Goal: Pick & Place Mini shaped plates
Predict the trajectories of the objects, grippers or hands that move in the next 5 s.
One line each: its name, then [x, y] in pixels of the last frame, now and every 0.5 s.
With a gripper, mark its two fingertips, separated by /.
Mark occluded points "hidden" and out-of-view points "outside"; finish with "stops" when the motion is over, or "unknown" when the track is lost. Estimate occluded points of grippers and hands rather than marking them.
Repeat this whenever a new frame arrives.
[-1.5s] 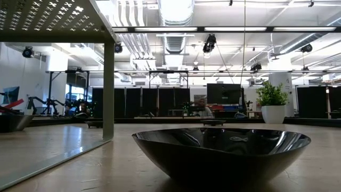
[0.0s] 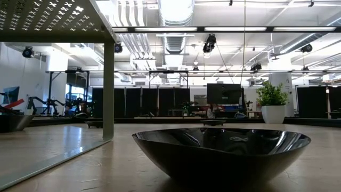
robot's right gripper: outside outside outside/[243, 1] [293, 31]/[287, 33] outside outside outside outside outside outside outside

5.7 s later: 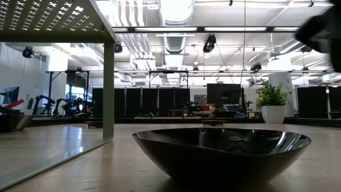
small black bowl: hidden [220, 75] [188, 93] [172, 116] [170, 121] stops
robot's left gripper: outside outside outside outside outside outside [109, 12]/[110, 10] [150, 49]/[151, 48] [159, 87]/[159, 87] [161, 104]/[162, 105] [162, 108]/[163, 109]
robot's right gripper: [338, 56]/[338, 56] [222, 64]/[222, 64] [180, 88]/[180, 88] [164, 108]/[164, 108] [163, 110]/[163, 111] [165, 97]/[165, 99] [193, 36]/[192, 40] [224, 16]/[222, 20] [233, 13]/[230, 16] stops

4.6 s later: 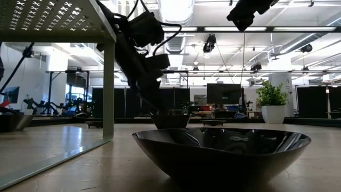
small black bowl: [170, 121] [170, 121] [170, 121] [170, 115] [169, 117] [170, 121] [174, 119] [178, 118] [174, 110] [152, 62] hidden
robot's left gripper: [161, 104]/[162, 105] [162, 109]/[164, 109] [162, 110]/[163, 110] [158, 115]/[159, 116] [160, 113]/[161, 114] [164, 109]/[165, 109] [162, 112]/[163, 112] [159, 118]/[161, 117] [160, 110]/[160, 110] [144, 61]/[144, 61] [92, 9]/[92, 9]

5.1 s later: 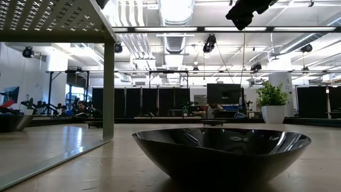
robot's right gripper: [230, 14]/[228, 16] [230, 14]/[228, 16] [230, 14]/[228, 16] [233, 10]/[231, 13] outside stops

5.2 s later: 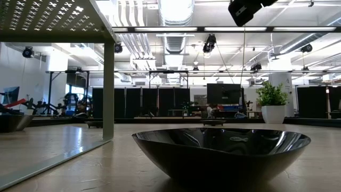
robot's left gripper: outside [76, 13]/[77, 11] [66, 36]/[67, 35] [35, 53]/[37, 52] [30, 66]/[32, 66] [53, 71]/[54, 71] [79, 84]/[79, 84] [84, 95]/[88, 96] [87, 109]/[92, 110] [89, 112]/[93, 113] [88, 116]/[92, 118]

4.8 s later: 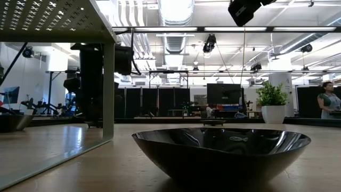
small dark footed plate: [96, 124] [98, 124] [99, 101] [100, 78] [101, 55] hidden hidden hidden hidden hidden hidden
robot's left gripper: [88, 115]/[92, 117] [90, 117]/[91, 117] [93, 110]/[93, 110] [98, 80]/[98, 80] [91, 45]/[91, 45] outside outside outside outside outside outside

